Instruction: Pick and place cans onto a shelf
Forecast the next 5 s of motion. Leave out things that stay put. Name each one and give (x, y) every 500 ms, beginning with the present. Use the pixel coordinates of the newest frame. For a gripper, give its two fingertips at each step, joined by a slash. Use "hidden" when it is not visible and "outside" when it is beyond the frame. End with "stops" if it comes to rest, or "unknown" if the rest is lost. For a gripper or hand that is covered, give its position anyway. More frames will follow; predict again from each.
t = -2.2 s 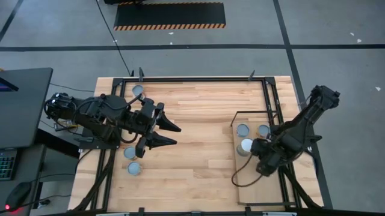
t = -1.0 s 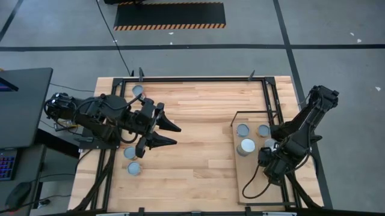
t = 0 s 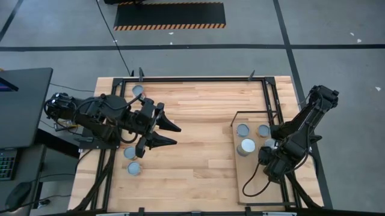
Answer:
robot's left gripper: (181, 131)/(177, 142) (181, 131)/(177, 142) (180, 132)/(176, 143) (155, 144)/(157, 153) (142, 126)/(149, 134) (135, 98)/(146, 103) (129, 86)/(141, 86) (135, 84)/(144, 84) (132, 86)/(144, 86) (133, 89)/(146, 88) (155, 98)/(164, 100)
robot's right gripper: (275, 167)/(275, 167) (275, 168)/(275, 168) (278, 170)/(278, 170) (259, 167)/(259, 166) (230, 149)/(230, 147) (217, 151)/(217, 137) (203, 138)/(208, 123) (198, 128)/(202, 113) (199, 125)/(203, 111) (200, 125)/(202, 111) (215, 118)/(219, 105)

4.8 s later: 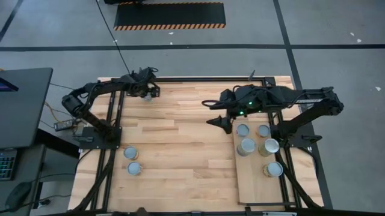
red-labelled can: (146, 94) hidden (194, 130) (201, 141) (198, 142) hidden hidden hidden (196, 143) stops
robot's left gripper: (142, 94)/(153, 95) (175, 106)/(183, 110) (193, 125)/(195, 135) (203, 136)/(199, 148) (200, 138)/(194, 149) (199, 139)/(194, 150) (198, 140)/(193, 150) (191, 134)/(185, 148) (161, 116)/(161, 132) (146, 108)/(151, 123) (150, 103)/(155, 119)
robot's right gripper: (206, 123)/(209, 109) (219, 116)/(223, 103) (221, 124)/(223, 110) (240, 145)/(237, 129) (236, 154)/(230, 139) (233, 156)/(228, 140) (233, 156)/(228, 141) (226, 158)/(220, 142) (206, 155)/(201, 139) (197, 150)/(194, 134) (196, 150)/(195, 137)

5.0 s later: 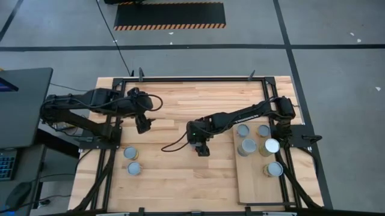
red-labelled can: (196, 143) (213, 158) (242, 169) (248, 170) stops
robot's left gripper: (150, 103)/(155, 119) (159, 100)/(165, 116) (171, 95)/(180, 108) (177, 103)/(186, 115) (178, 104)/(186, 117) (177, 105)/(185, 118) (170, 122)/(176, 137) (166, 126)/(173, 140) (164, 126)/(171, 141) (138, 133)/(148, 146) (122, 148)/(136, 155)
robot's right gripper: (196, 150)/(195, 137) (212, 162)/(212, 151) (248, 173)/(249, 160) (248, 174)/(250, 161) (249, 179)/(250, 164) (251, 178)/(252, 163) (254, 189)/(251, 173) (255, 192)/(252, 180) (257, 195)/(254, 183) (242, 177)/(240, 165) (232, 165)/(231, 153)

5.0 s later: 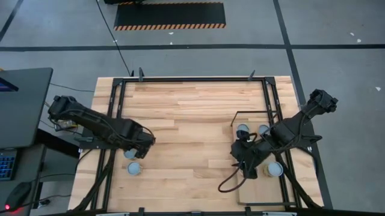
green and orange can: (131, 154) (131, 154) (144, 151) (183, 143) (195, 151) hidden hidden hidden hidden (194, 153) (194, 153)
robot's left gripper: (122, 148)/(136, 155) (123, 150)/(136, 156) (134, 153)/(144, 157) (182, 138)/(182, 150) (198, 143)/(192, 154) (198, 145)/(194, 156) (191, 147)/(188, 159) (191, 145)/(189, 157) (191, 143)/(189, 158) (164, 133)/(167, 148) (146, 126)/(152, 140)
robot's right gripper: (232, 165)/(231, 153) (231, 164)/(230, 153) (231, 164)/(230, 153) (233, 167)/(230, 156) (234, 171)/(234, 159) (235, 173)/(232, 161) (236, 174)/(232, 161) (232, 169)/(228, 154) (232, 170)/(227, 154) (212, 165)/(207, 150) (197, 159)/(194, 143)

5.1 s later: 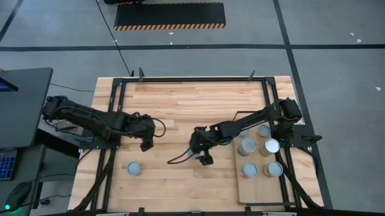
green and orange can: (194, 153) (194, 153) (217, 161) (241, 168) (255, 176) (255, 184) (253, 188) (252, 190) stops
robot's left gripper: (146, 126)/(152, 139) (153, 126)/(159, 139) (156, 125)/(163, 138) (173, 119)/(181, 129) (176, 115)/(184, 122) stops
robot's right gripper: (197, 159)/(193, 143) (193, 160)/(190, 147) (193, 162)/(187, 151) (232, 165)/(220, 154) (271, 183)/(255, 180) (264, 190)/(250, 189) (260, 192)/(246, 191) (261, 193)/(246, 193) (259, 194)/(245, 194) stops

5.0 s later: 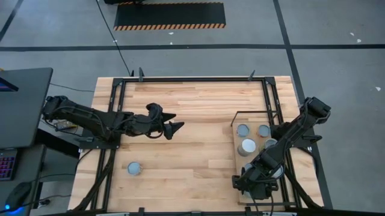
robot's left gripper: (176, 115)/(184, 123) (176, 116)/(184, 123) (176, 117)/(184, 124) (176, 117)/(184, 124) (176, 117)/(184, 124) (176, 117)/(184, 124) (176, 117)/(184, 124) (176, 117)/(184, 125) (155, 145)/(164, 152) (113, 164)/(124, 175) (117, 166)/(118, 171)
robot's right gripper: (260, 196)/(244, 194) (258, 189)/(245, 187) (260, 186)/(255, 185) (258, 191)/(257, 191) (256, 192)/(256, 192) (254, 195)/(253, 195) (254, 194)/(254, 194) (255, 193)/(255, 193) (248, 179)/(248, 178) (226, 154)/(225, 154) (208, 120)/(208, 119)

